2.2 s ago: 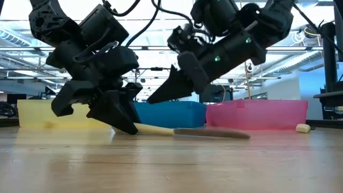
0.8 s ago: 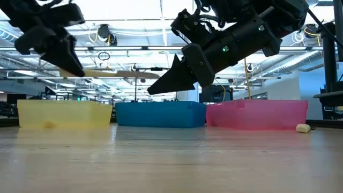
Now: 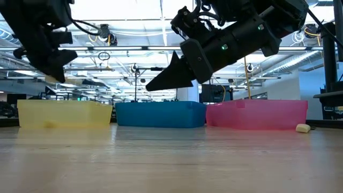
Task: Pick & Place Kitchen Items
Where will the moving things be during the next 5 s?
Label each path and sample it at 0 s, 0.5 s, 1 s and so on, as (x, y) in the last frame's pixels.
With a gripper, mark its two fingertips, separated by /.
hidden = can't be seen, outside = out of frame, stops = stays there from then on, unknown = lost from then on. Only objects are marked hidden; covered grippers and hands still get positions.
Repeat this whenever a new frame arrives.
knife with cream handle: (75, 81) (60, 99) hidden hidden hidden hidden hidden hidden hidden hidden hidden
knife with cream handle: (304, 128) (304, 128) (304, 128) (304, 128) (304, 128) (304, 128) (304, 128) (305, 128) (309, 128) (313, 127) (318, 124)
pink plastic bin: (257, 115) (257, 115) (257, 115) (257, 115) (257, 115) (257, 115) (257, 115) (256, 115) (254, 115) (251, 115) (249, 115)
robot's left gripper: (60, 81)/(63, 82) (50, 105)/(53, 106) (50, 111)/(54, 112) (55, 111)/(58, 111) (74, 100)/(77, 100) (107, 76)/(109, 75) stops
robot's right gripper: (147, 91)/(151, 90) (144, 85)/(148, 84) (143, 83)/(147, 82) (143, 83)/(147, 83) (144, 84)/(148, 84) (161, 100)/(165, 99) (223, 71)/(229, 73) (279, 98)/(290, 99) (300, 130)/(314, 130) (314, 135)/(322, 134) (327, 126)/(334, 124)

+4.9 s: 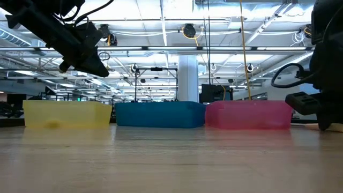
knife with cream handle: (321, 127) (307, 113) (257, 74) (219, 62) (187, 38) (168, 14) (163, 13) (160, 13) (160, 13) (160, 14) (151, 34)
robot's left gripper: (108, 75)/(109, 74) (108, 74)/(109, 73) (108, 74)/(109, 73) (110, 67)/(112, 65) (119, 68)/(120, 66) (143, 31)/(144, 29) (144, 28)/(144, 25) (154, 25)/(154, 14) (161, 15)/(160, 9) (161, 13)/(161, 10) (155, 38)/(156, 36)
robot's right gripper: (327, 127)/(335, 125) (306, 114)/(312, 113) (266, 79)/(271, 78) (234, 68)/(239, 68) (189, 52)/(192, 53) (175, 23)/(175, 27) (166, 28)/(166, 32) (166, 26)/(165, 30) (166, 26)/(165, 30) (166, 26)/(165, 32) (166, 51)/(168, 57)

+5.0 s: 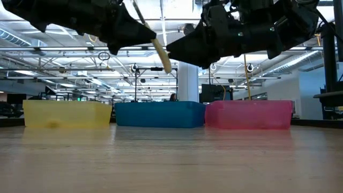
knife with cream handle: (151, 34) (112, 43) (86, 69) hidden hidden hidden hidden hidden hidden hidden hidden
robot's left gripper: (155, 38)/(156, 36) (119, 51)/(120, 50) (82, 80)/(84, 79) (79, 104)/(82, 103) (81, 122)/(84, 122) (85, 121)/(88, 121) (85, 121)/(91, 121) (94, 106)/(100, 105) (106, 68)/(109, 63) (109, 33)/(108, 26) (97, 9)/(96, 8)

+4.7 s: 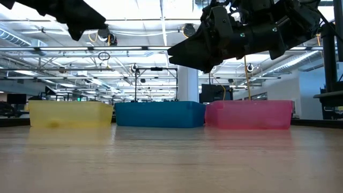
robot's left gripper: (108, 26)/(106, 21) (89, 7)/(89, 6) (77, 21)/(77, 20) (78, 35)/(78, 35) (80, 40)/(79, 39) (81, 45)/(80, 45) stops
robot's right gripper: (167, 56)/(169, 63) (167, 50)/(168, 56) (191, 42)/(191, 42) (216, 37)/(216, 37) (246, 38)/(246, 38) (256, 49)/(256, 49) (267, 52)/(267, 52) (272, 55)/(272, 55) (270, 64)/(270, 64) (269, 63)/(269, 63) (270, 68)/(270, 68)

